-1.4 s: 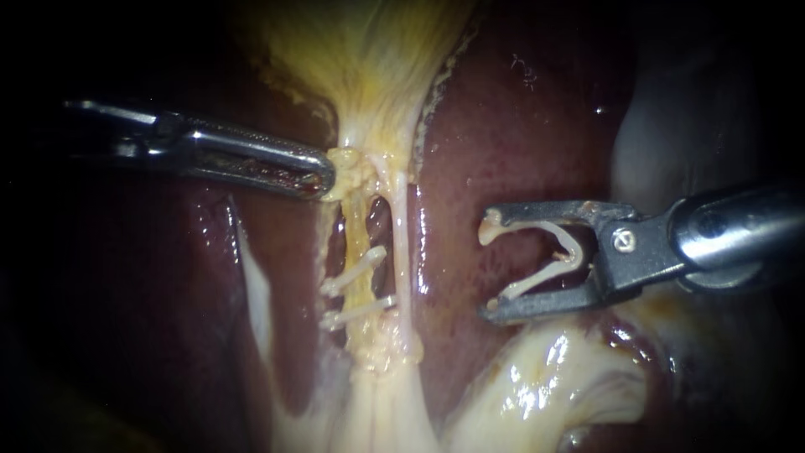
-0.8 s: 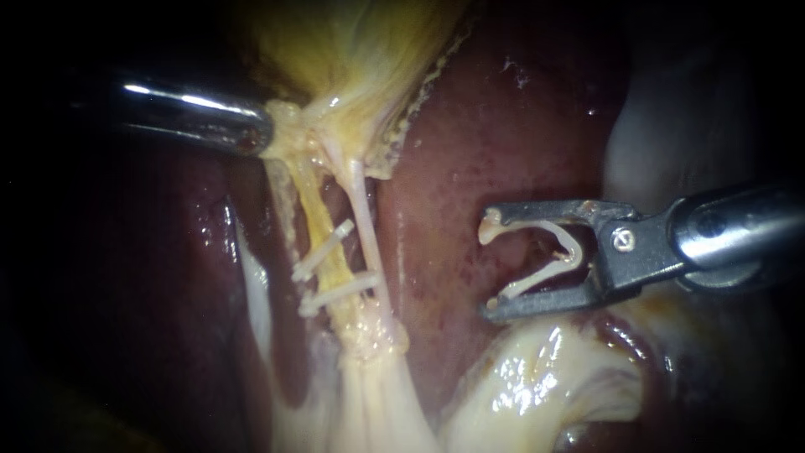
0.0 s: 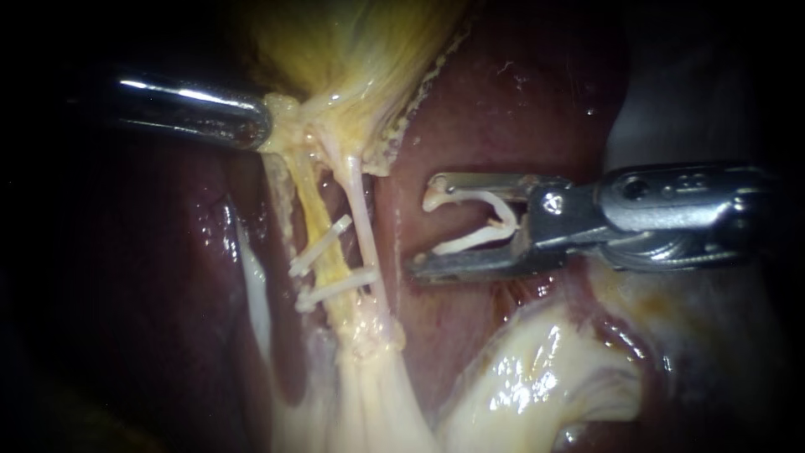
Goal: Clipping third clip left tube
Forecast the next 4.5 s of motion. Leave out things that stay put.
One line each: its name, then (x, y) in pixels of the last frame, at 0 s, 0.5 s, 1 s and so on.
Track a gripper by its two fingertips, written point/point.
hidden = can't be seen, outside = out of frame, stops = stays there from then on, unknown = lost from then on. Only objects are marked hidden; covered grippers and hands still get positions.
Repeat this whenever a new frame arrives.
white surgical clip: (470, 223) (417, 216) (383, 220) (368, 227) (355, 228) (338, 223) (321, 217) (308, 218) (306, 202) (309, 185)
white surgical clip: (320, 247) (321, 248) (322, 249) (322, 250) (323, 253) (324, 259) (325, 266) (322, 261) (318, 247) (327, 236)
white surgical clip: (336, 289) (338, 290) (338, 291) (338, 291) (336, 292) (330, 294) (324, 295) (334, 289) (338, 278) (340, 274)
left gripper: (270, 120)/(267, 137) (273, 122)/(269, 139) (275, 125)/(271, 141) (276, 127)/(273, 143) (279, 129)/(275, 145) stops
right gripper: (429, 184)/(410, 268) (382, 182)/(354, 258) (352, 186)/(322, 258) (336, 194)/(308, 264) (323, 197)/(298, 265) (304, 196)/(284, 257) (284, 195)/(270, 250) (261, 200)/(257, 258) (253, 187)/(256, 238) (255, 185)/(258, 207)

